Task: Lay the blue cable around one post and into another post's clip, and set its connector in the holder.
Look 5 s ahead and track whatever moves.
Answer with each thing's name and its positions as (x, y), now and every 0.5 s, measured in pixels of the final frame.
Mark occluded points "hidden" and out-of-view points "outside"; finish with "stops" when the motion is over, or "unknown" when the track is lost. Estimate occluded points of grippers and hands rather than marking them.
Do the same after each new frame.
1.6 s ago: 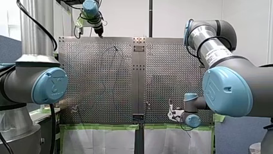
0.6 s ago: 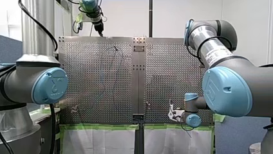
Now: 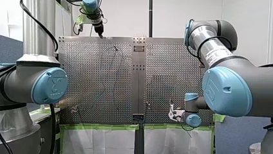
robot's left gripper: (101, 33) (105, 32) (108, 32) (107, 32) (107, 31) (110, 32) (118, 43) (125, 65) (127, 86) (120, 107) (113, 120)

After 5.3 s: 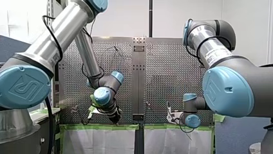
robot's left gripper: (118, 120) (125, 120) (131, 125) (139, 117) (142, 108) (146, 102) (143, 106) (144, 108) (143, 107) (141, 107) (140, 104)
robot's right gripper: (178, 115) (176, 114) (177, 107) (173, 95) (169, 95) (168, 93) (167, 92) (165, 92) (164, 92) (164, 93) (166, 95)

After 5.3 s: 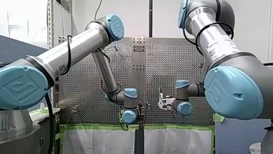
robot's left gripper: (140, 106) (143, 108) (140, 110) (138, 108) (140, 106) (141, 106) (141, 104) (141, 104) (143, 108) (139, 112) (138, 109)
robot's right gripper: (169, 100) (174, 111) (177, 112) (176, 110) (177, 109) (178, 107) (180, 107) (183, 106) (183, 108) stops

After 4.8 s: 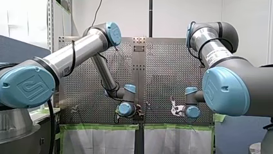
robot's left gripper: (139, 111) (140, 109) (142, 107) (142, 105) (145, 102) (149, 99) (149, 99) (149, 99) (148, 99) (148, 99) (144, 95)
robot's right gripper: (183, 109) (183, 109) (183, 109) (183, 110) (183, 110) (183, 110) (183, 111) (184, 111) (189, 111) (191, 104) (190, 97)

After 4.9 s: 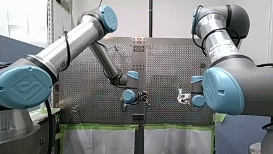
robot's left gripper: (146, 97) (140, 91) (137, 92) (123, 88) (115, 65) (103, 50) (97, 44) (102, 51) (105, 52) (103, 54) (102, 58)
robot's right gripper: (190, 98) (189, 98) (188, 100) (188, 102) stops

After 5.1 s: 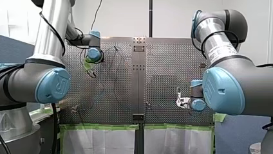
blue cable: (115, 87) (118, 87) (121, 86) (128, 86) (132, 86) (133, 86) (133, 86) (133, 86) (131, 87) (129, 87) (132, 87)
robot's right gripper: (188, 101) (189, 94) (191, 77) (192, 60) (197, 59) (203, 61) (210, 62) (207, 65) (204, 65) stops

